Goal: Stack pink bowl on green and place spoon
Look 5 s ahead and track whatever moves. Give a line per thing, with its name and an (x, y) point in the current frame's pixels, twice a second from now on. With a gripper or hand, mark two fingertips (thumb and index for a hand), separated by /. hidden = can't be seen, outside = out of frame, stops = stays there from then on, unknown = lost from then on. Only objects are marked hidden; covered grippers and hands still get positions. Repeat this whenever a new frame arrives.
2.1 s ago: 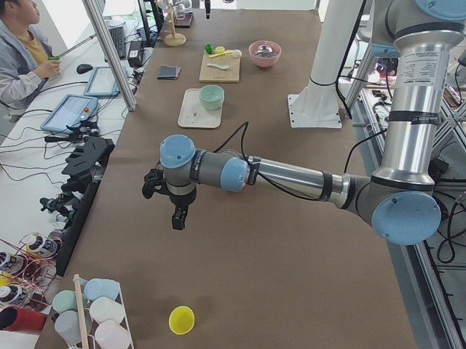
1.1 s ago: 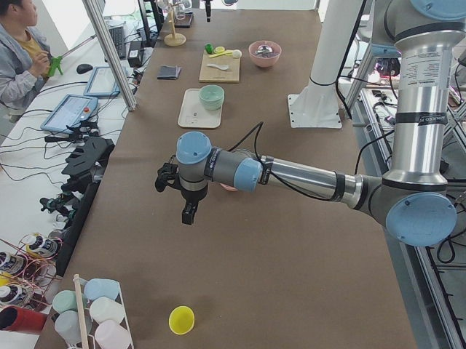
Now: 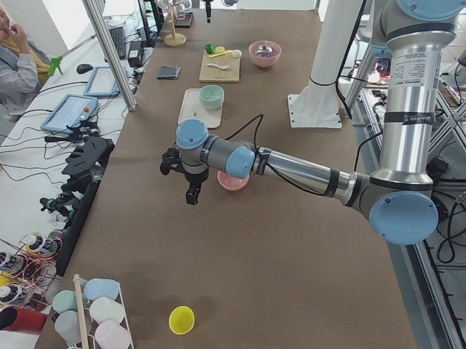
small pink bowl: (233, 179) (233, 179) (234, 179) (232, 171) (230, 161) (228, 151) (224, 123) (219, 93) (217, 84) (215, 86) (214, 89)
human hand on the left: (10, 31)/(12, 25) (11, 32)/(13, 26) (11, 33)/(14, 26) (10, 33)/(13, 27) (10, 32)/(12, 27) (9, 32)/(11, 28) (28, 42)/(31, 39) (48, 52)/(53, 50) (56, 58)/(63, 60) stops
robot's left gripper: (195, 202)/(203, 180) (203, 195)/(210, 175) (222, 192)/(229, 174) (229, 195)/(236, 179) (231, 193)/(236, 184) (224, 163)/(225, 163) (212, 102)/(212, 102) (216, 92)/(216, 92) (218, 94)/(218, 93) (216, 95)/(216, 94) (208, 90)/(210, 81)
robot's right gripper: (209, 23)/(209, 17) (209, 25)/(209, 19) (210, 28)/(208, 23) (210, 31)/(208, 26) (210, 32)/(208, 26) (208, 34)/(208, 28) (210, 45)/(211, 40) (215, 55)/(217, 49) (216, 57)/(218, 51) (215, 58)/(218, 51) (218, 62)/(221, 56)

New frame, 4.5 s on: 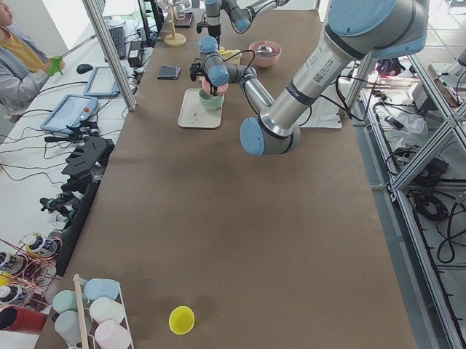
robot's left gripper: (216, 95)/(216, 94) (208, 89)/(209, 80) (203, 90)/(206, 74) (204, 90)/(206, 74) (204, 90)/(207, 74) (202, 97)/(204, 80) (195, 115)/(198, 97) (195, 120)/(198, 102) (194, 139)/(196, 120) (189, 199)/(198, 180) (194, 219)/(203, 199)
robot's right gripper: (215, 58)/(218, 51) (218, 63)/(221, 56) (217, 67)/(220, 61) (217, 68)/(219, 63) (216, 66)/(217, 65) (207, 66)/(208, 66) (203, 79)/(204, 79) (203, 77)/(206, 75) (201, 39)/(206, 35) (203, 18)/(204, 13) (204, 16)/(204, 10)

